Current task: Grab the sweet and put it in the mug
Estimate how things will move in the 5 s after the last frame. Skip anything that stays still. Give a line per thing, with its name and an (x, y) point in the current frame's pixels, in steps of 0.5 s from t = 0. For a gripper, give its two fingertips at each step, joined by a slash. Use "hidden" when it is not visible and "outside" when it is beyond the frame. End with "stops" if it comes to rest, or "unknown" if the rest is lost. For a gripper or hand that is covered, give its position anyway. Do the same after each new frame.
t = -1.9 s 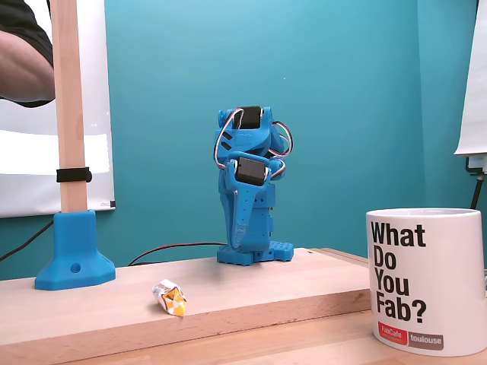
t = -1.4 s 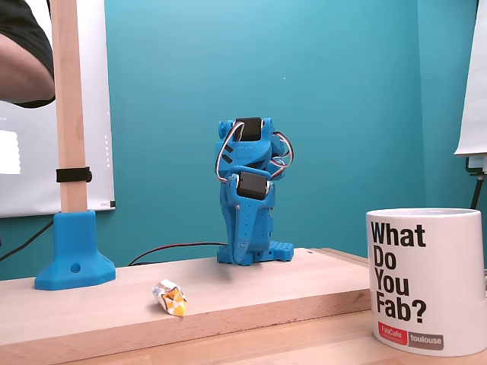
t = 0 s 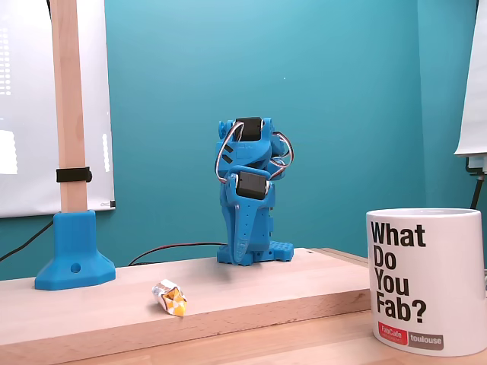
gripper: (237, 267)/(237, 267) (221, 206)/(222, 205) (215, 159)/(215, 157) (221, 204)/(219, 203) (175, 205)/(173, 204) (167, 239)/(165, 238) (170, 261)/(154, 260) (161, 256)/(138, 253) (186, 258)/(162, 256) (195, 273)/(171, 274) (174, 264)/(147, 263)

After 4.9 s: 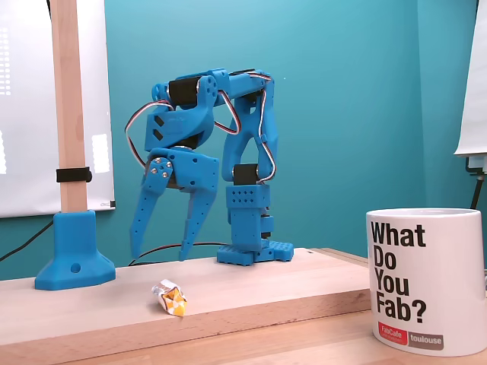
orange and white wrapped sweet: (170, 297) (170, 297) (170, 297) (170, 297) (171, 297) (173, 297) (178, 297) (178, 297) (178, 297) (167, 298) (157, 300)
gripper: (180, 263)/(153, 262) (162, 277)/(136, 277) (157, 280)/(128, 280) (181, 280)/(153, 280) (193, 290)/(166, 293) (194, 291)/(168, 294) (189, 285)/(163, 289) (189, 285)/(163, 289) (186, 290)/(160, 295) (179, 289)/(152, 293) (177, 288)/(150, 292)

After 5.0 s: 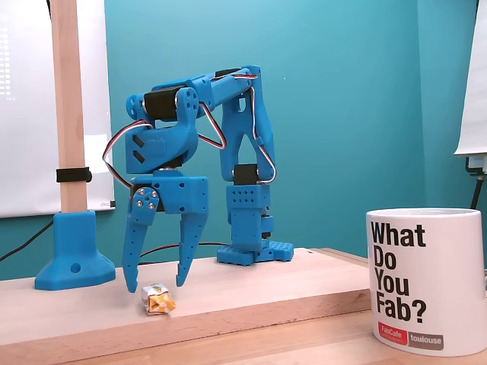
orange and white wrapped sweet: (157, 300) (157, 300) (152, 300) (143, 301) (134, 301) (134, 301) (134, 301) (140, 300) (198, 228) (341, 176) hidden
gripper: (177, 288)/(150, 292) (166, 293)/(138, 295) (166, 289)/(163, 290) (166, 289)/(163, 290) (166, 293)/(138, 295) (165, 293)/(131, 295) (164, 308)/(130, 311) (162, 306)/(149, 307) (196, 273)/(186, 273) (385, 180)/(384, 175) (428, 191)/(429, 186)

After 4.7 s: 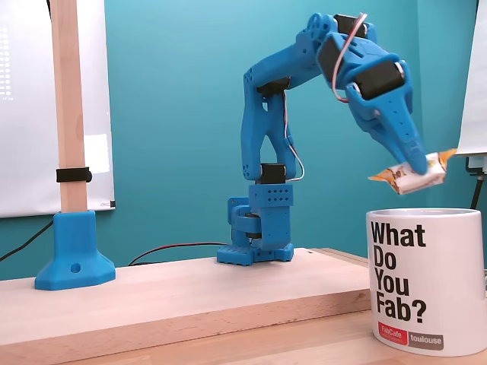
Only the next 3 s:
gripper: (424, 189)/(425, 184) (428, 192)/(432, 182) (439, 188)/(452, 176) (363, 155)/(364, 154) (324, 234)/(325, 233) (331, 248)/(332, 247) (332, 247)/(332, 246)

